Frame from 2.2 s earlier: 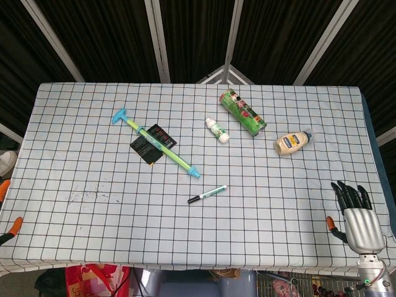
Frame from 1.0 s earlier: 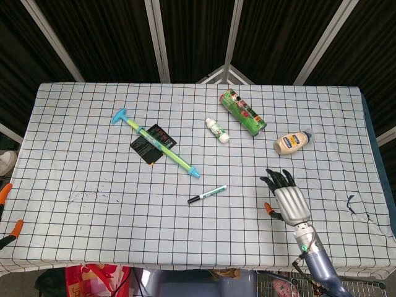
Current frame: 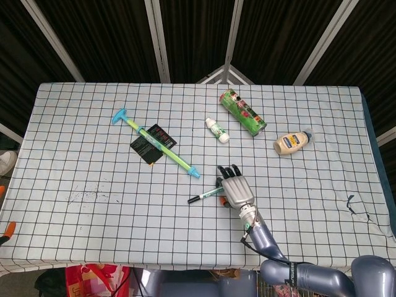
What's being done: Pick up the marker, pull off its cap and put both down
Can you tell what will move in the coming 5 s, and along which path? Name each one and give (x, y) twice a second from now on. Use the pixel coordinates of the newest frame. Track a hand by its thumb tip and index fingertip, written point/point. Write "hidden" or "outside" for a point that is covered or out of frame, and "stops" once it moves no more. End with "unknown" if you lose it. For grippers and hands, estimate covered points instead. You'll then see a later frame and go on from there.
white and green marker: (210, 193) (209, 195) (209, 196) (214, 196) (221, 183) (211, 180) (192, 186) (177, 188) (171, 190) stops
black marker cap: (194, 199) (193, 200) (193, 200) (197, 199) (203, 183) (192, 179) (172, 186) (158, 189) (150, 192) stops
left robot hand: (14, 222)/(3, 187) (16, 222)/(6, 186) (17, 221)/(7, 185) (23, 217)/(13, 182) (41, 211)/(34, 177) (65, 205)/(64, 174) (86, 200)/(89, 174) (101, 198)/(105, 177) (116, 197)/(120, 180) (132, 198)/(137, 184) (145, 200)/(150, 187)
right robot hand: (222, 197)/(218, 187) (219, 197)/(216, 189) (218, 198)/(216, 191) (223, 197)/(221, 191) (229, 186)/(229, 180) (220, 184)/(220, 177) (201, 189)/(201, 182) (187, 191)/(187, 184) (181, 193)/(180, 186) stops

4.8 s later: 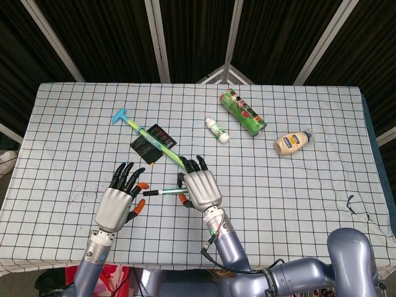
white and green marker: (171, 191) (170, 191) (171, 192) (171, 192) (173, 192) (172, 192) (173, 193) (184, 189) (208, 191) (215, 187) (217, 191)
black marker cap: (151, 193) (150, 194) (151, 194) (151, 193) (153, 193) (152, 194) (150, 194) (136, 194) (106, 197) (98, 191) (98, 191)
left robot hand: (144, 200)/(148, 187) (147, 200)/(151, 189) (150, 200)/(153, 191) (147, 197)/(149, 190) (147, 197)/(148, 191) (147, 197)/(148, 191) (146, 196)/(146, 191) (131, 197)/(131, 192) (103, 200)/(102, 194) (114, 205)/(113, 173) (33, 204)/(23, 172)
right robot hand: (181, 194)/(180, 187) (180, 195)/(179, 188) (181, 195)/(180, 188) (181, 194)/(181, 188) (183, 195)/(182, 188) (182, 196)/(181, 189) (183, 196)/(182, 189) (193, 192)/(192, 186) (216, 194)/(216, 188) (226, 207)/(226, 170) (272, 187)/(276, 153)

